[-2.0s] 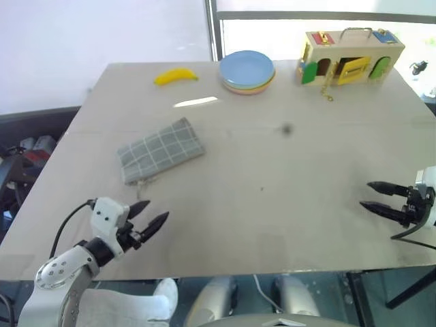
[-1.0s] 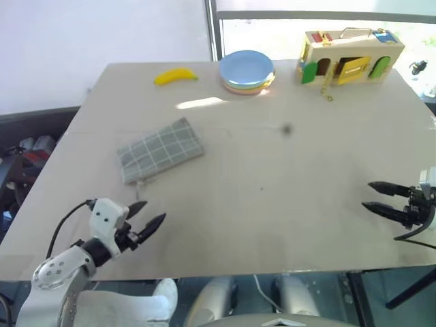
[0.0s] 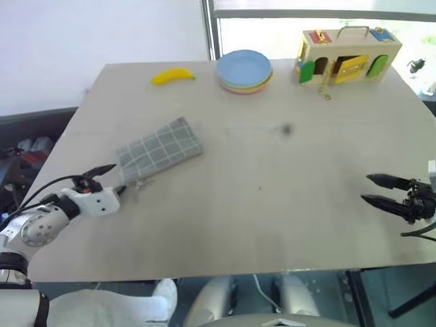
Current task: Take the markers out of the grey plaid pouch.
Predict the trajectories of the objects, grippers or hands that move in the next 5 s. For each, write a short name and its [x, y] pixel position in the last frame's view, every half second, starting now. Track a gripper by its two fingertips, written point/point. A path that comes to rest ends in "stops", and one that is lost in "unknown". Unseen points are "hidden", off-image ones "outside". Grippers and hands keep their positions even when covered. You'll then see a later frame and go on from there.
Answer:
grey plaid pouch: [161, 151] [163, 149] [203, 142] [252, 142] [276, 145] [279, 149] [279, 151] [279, 152] [281, 151] [288, 140] [289, 140]
left gripper: [116, 164]/[127, 186] [128, 166]/[131, 182] [164, 153]/[164, 161] [213, 139]/[213, 145] [237, 139]/[238, 146] [243, 143]/[245, 151] [245, 137]/[248, 155] [249, 140]/[251, 159] [249, 153]/[250, 159] [256, 147]/[258, 151] [258, 145]/[259, 150]
right gripper: [366, 176]/[360, 196] [363, 174]/[362, 196] [357, 169]/[354, 192] [309, 152]/[298, 175] [276, 138]/[264, 161] [268, 148]/[260, 155] [266, 154]/[263, 159] [267, 156]/[264, 162] [271, 155]/[270, 165] [276, 144]/[265, 167] [273, 143]/[271, 147]

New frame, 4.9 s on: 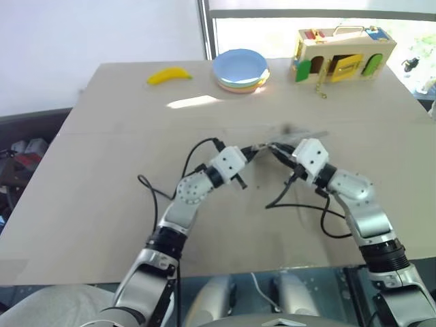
grey plaid pouch: [289, 140] [291, 140] [277, 136] [269, 134] [273, 133] [273, 133] [289, 140] [292, 140] [290, 139] [291, 140] [299, 144]
left gripper: [258, 146]/[259, 150] [260, 143]/[262, 149] [251, 144]/[253, 149] [247, 145]/[250, 149] [254, 147]/[257, 151] [255, 148]/[258, 151] [259, 146]/[262, 150] [259, 144]/[262, 148] [258, 143]/[261, 146] [262, 146]/[264, 150] [269, 146]/[273, 149]
right gripper: [271, 143]/[269, 147] [280, 142]/[277, 145] [332, 133]/[328, 136] [330, 130]/[319, 136] [284, 143]/[271, 151] [276, 147]/[270, 151] [329, 136]/[326, 145] [333, 133]/[330, 139] [318, 132]/[315, 136] [295, 140]/[291, 144] [299, 148]/[297, 154]

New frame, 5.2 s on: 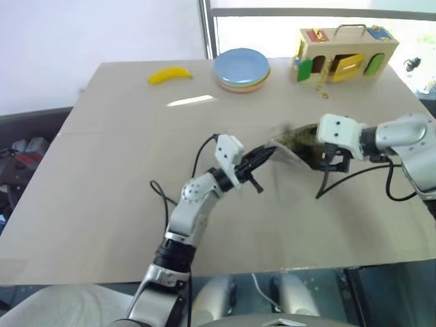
grey plaid pouch: [302, 146] [300, 169] [297, 169] [296, 167] [295, 166] [295, 165] [295, 164] [294, 163] [296, 159] [299, 159] [296, 150]
black marker with red cap: hidden hidden hidden hidden hidden hidden hidden hidden [303, 158] [310, 146] [334, 116]
left gripper: [272, 145]/[277, 147] [268, 163]/[272, 166] [267, 165]/[271, 167] [266, 166]/[270, 168] [266, 166]/[270, 167] [266, 163]/[271, 165] [266, 161]/[271, 162] [265, 159]/[269, 160] [264, 158]/[268, 159] [268, 161]/[274, 162] [261, 151]/[266, 152]
right gripper: [304, 151]/[302, 159] [294, 170]/[294, 176] [288, 168]/[290, 175] [283, 166]/[288, 176] [280, 165]/[286, 175] [281, 164]/[285, 171] [282, 162]/[285, 168] [285, 158]/[287, 163] [294, 154]/[296, 159] [307, 143]/[306, 150] [337, 116]/[335, 127]

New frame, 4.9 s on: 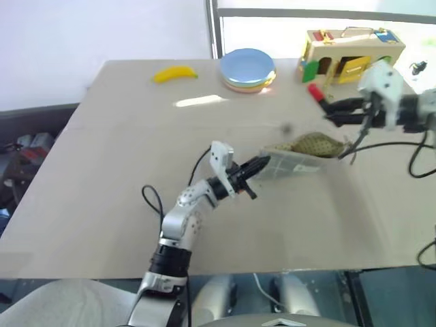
grey plaid pouch: [300, 156] [276, 127] [276, 138] [282, 146] [286, 152] [292, 164] [292, 181] [291, 183] [289, 180] [273, 169] [254, 153]
black marker with red cap: [325, 106] [371, 157] [367, 167] [369, 168] [369, 168] [369, 168] hidden hidden hidden [369, 168] [368, 168]
green highlighter marker: hidden hidden hidden hidden hidden hidden [290, 186] [290, 184] [292, 181] [306, 173] [323, 170]
left gripper: [266, 156]/[270, 157] [243, 132]/[249, 133] [244, 146]/[249, 147] [250, 154]/[255, 155] [255, 157]/[260, 158] [260, 161]/[265, 163] [262, 181]/[267, 183] [262, 185]/[266, 187] [261, 185]/[265, 187] [250, 178]/[254, 181] [228, 164]/[233, 166]
right gripper: [327, 106]/[325, 117] [376, 159]/[375, 167] [350, 146]/[343, 157] [306, 126]/[302, 134] [288, 147]/[286, 153] [298, 165]/[299, 173] [291, 179]/[297, 190] [288, 180]/[294, 190] [290, 177]/[293, 184] [308, 170]/[307, 178] [327, 169]/[324, 177]

